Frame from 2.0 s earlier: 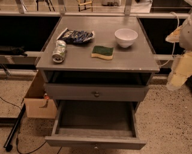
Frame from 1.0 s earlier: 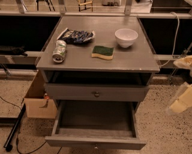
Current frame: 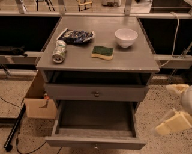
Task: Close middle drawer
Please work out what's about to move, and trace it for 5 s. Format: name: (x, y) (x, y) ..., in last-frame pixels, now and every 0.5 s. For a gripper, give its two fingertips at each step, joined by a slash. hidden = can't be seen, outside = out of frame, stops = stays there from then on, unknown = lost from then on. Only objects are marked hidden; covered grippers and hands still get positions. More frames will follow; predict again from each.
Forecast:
robot gripper: (166, 87)/(152, 132) (154, 109)/(139, 143) (140, 128)/(132, 140) (134, 131)/(133, 134) (130, 136)/(129, 139) (124, 141)/(123, 144) (122, 145)/(121, 148) (121, 146)/(120, 148) (118, 149)/(117, 151) (112, 151)/(111, 153) (110, 152)/(109, 153)

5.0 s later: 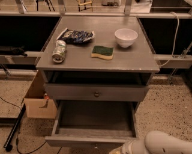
gray wooden drawer: (96, 124) (96, 124) (96, 124) (96, 124) (96, 124) (96, 124) (96, 124) (96, 124) (96, 123) (96, 120) (96, 118)
robot gripper: (110, 152)/(109, 153) (110, 150)/(109, 152) (111, 148)/(110, 149) (113, 148)/(112, 150) (111, 149)/(110, 150) (110, 147)/(109, 148) (110, 146)/(109, 148) (110, 146)/(109, 148) (110, 145)/(109, 147) (106, 147)/(107, 149) (103, 149)/(104, 152)

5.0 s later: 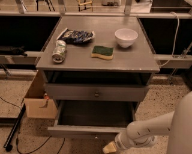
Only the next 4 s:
gray wooden drawer: (96, 118) (96, 117) (96, 117) (96, 115) (96, 112) (96, 110) (96, 109) (96, 108) (96, 104)
robot gripper: (103, 149)/(104, 152) (105, 144)/(106, 146) (108, 139)/(107, 141) (109, 133)/(109, 135) (110, 128)/(110, 130) (110, 125)/(110, 127) (110, 125)/(110, 126) (110, 122)/(109, 124) (108, 114)/(107, 116)

